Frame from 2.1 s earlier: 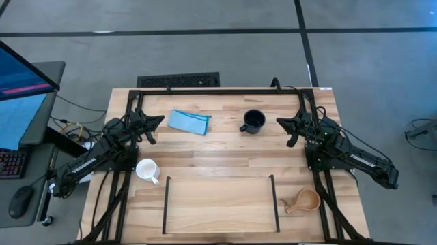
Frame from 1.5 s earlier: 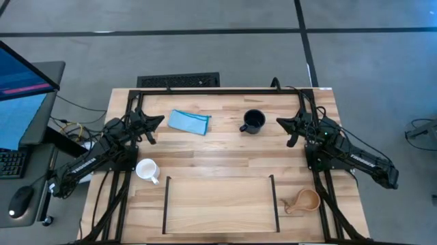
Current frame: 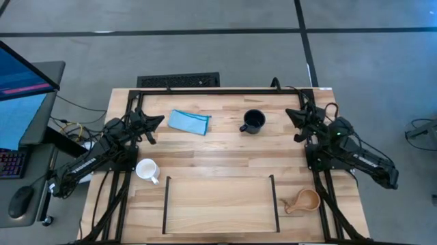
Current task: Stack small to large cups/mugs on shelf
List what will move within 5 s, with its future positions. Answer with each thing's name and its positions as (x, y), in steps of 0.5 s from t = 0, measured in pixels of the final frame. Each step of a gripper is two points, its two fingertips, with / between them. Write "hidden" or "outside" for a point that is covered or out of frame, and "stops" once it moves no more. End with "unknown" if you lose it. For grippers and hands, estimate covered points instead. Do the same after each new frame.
robot's right gripper: (286, 110)/(287, 109) (288, 107)/(288, 106) (298, 95)/(298, 94) (299, 102)/(299, 100) (296, 105)/(298, 99) (296, 106)/(298, 98) (297, 132)/(301, 129) (293, 148)/(295, 145) (299, 171)/(301, 168) (302, 184)/(305, 180) (310, 193)/(313, 189)

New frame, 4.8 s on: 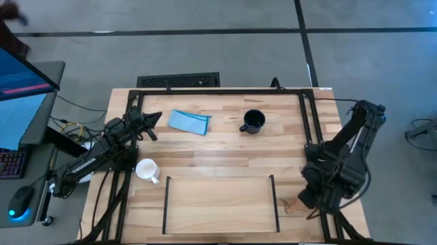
robot's right gripper: (308, 190)/(311, 186) (313, 196)/(317, 192) (313, 195)/(317, 192) (312, 190)/(316, 188) (311, 191)/(315, 189) (311, 192)/(315, 189) (310, 194)/(315, 191) (309, 195)/(316, 189) (309, 196)/(317, 190) (311, 198)/(318, 194) (312, 200)/(315, 198)

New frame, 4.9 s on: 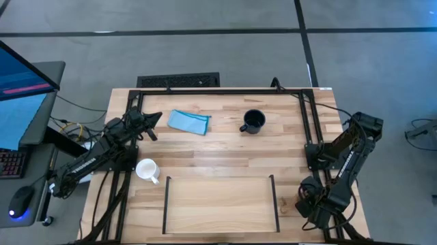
wooden cup with handle: (302, 201) (302, 202) (299, 198) (301, 190) (302, 187) (301, 189) (291, 188) (275, 191) (261, 196) (254, 201) (254, 202)
robot's right gripper: (311, 201)/(315, 198) (313, 199)/(314, 199) (308, 197)/(309, 196) (308, 185)/(309, 185) (315, 178)/(315, 178) (312, 178)/(312, 178) (297, 173)/(297, 172) (279, 171)/(279, 170) (264, 178)/(264, 177) (257, 183)/(257, 183) (255, 185)/(255, 184)

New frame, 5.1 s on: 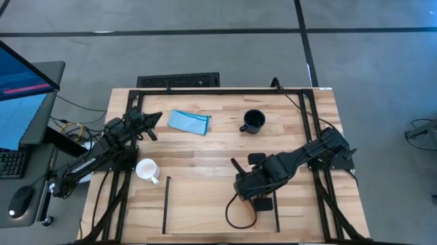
robot's right gripper: (254, 185)/(254, 185) (254, 186)/(254, 184) (255, 188)/(254, 184) (254, 188)/(254, 183) (253, 188)/(252, 184) (252, 189)/(251, 185) (254, 187)/(254, 186) (261, 170)/(261, 170) (271, 127)/(271, 127) (259, 125)/(259, 125) (264, 115)/(264, 115)

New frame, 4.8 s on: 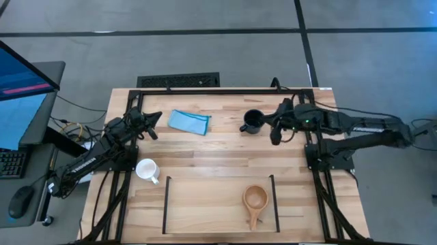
robot's left gripper: (162, 112)/(162, 112) (162, 112)/(162, 112) (162, 112)/(162, 112) (162, 112)/(162, 112) (156, 104)/(159, 108) (151, 101)/(154, 106) (157, 100)/(160, 106) (176, 92)/(179, 98) (180, 92)/(182, 97) stops
robot's right gripper: (260, 118)/(260, 118) (273, 116)/(273, 116) (283, 117)/(283, 117) stops

